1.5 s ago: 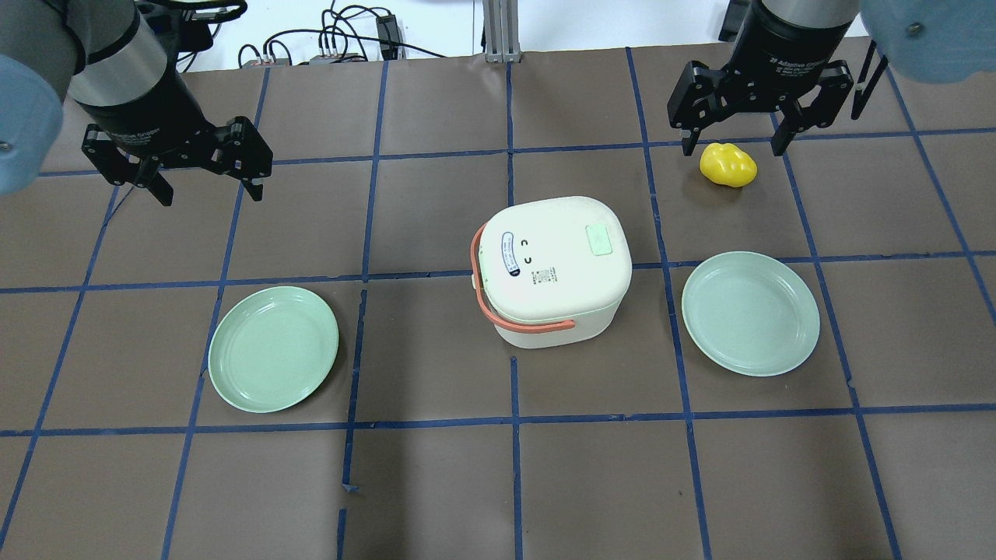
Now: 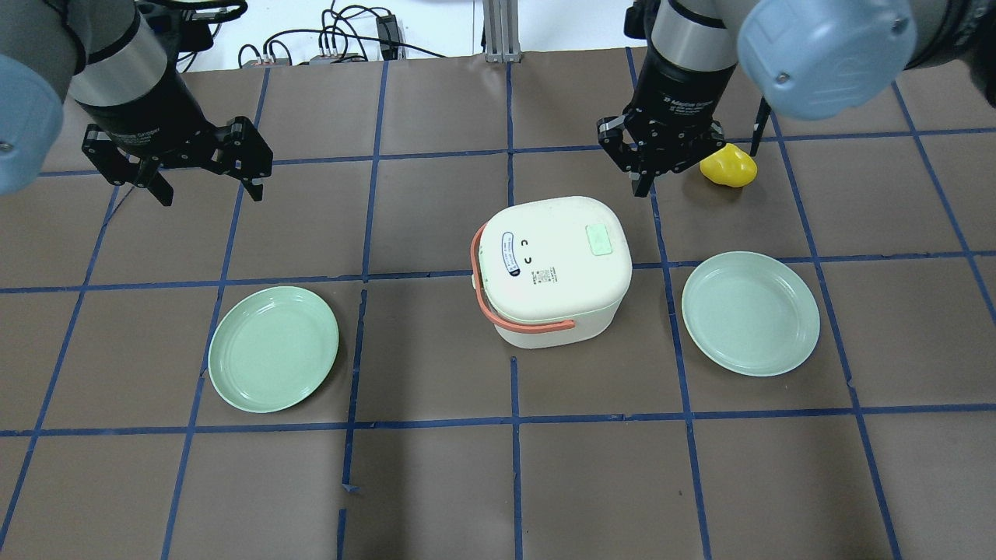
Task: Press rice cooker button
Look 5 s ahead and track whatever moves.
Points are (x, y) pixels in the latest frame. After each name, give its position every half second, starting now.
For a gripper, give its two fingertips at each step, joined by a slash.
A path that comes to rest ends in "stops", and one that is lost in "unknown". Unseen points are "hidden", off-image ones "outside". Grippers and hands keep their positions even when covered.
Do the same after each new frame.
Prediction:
robot's right gripper: (635, 187)/(653, 188) (604, 207)/(605, 207) (597, 222)/(597, 222) (599, 223)/(600, 223) (599, 225)/(600, 225) (599, 226)/(599, 226) (599, 226)/(599, 226) (600, 226)/(600, 226) (602, 237)/(602, 237) (602, 230)/(602, 230) (608, 213)/(609, 213)

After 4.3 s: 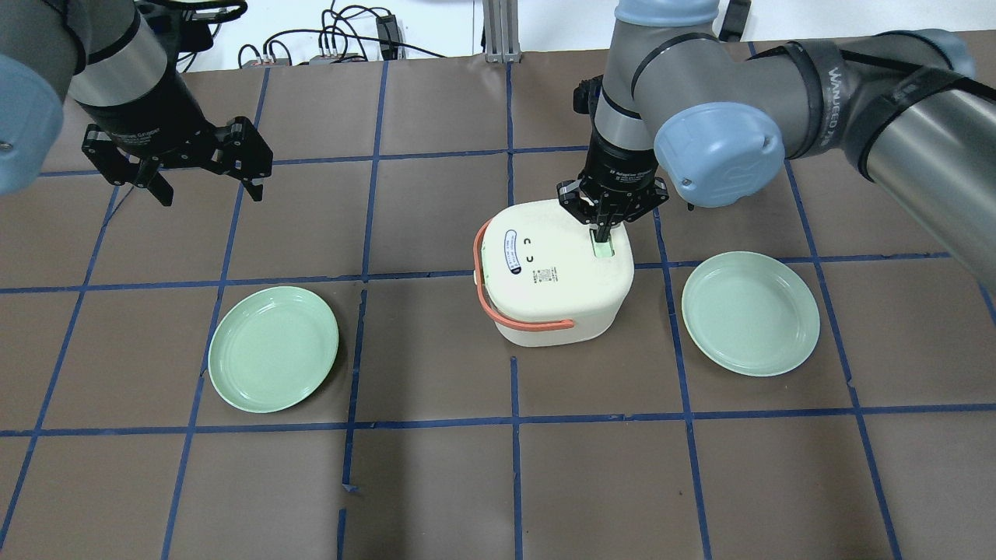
robot's right gripper: (601, 235)/(602, 235) (605, 217)/(605, 217) (623, 198)/(624, 198) (655, 167)/(710, 167) (667, 156)/(746, 154) (666, 148)/(746, 147) stops

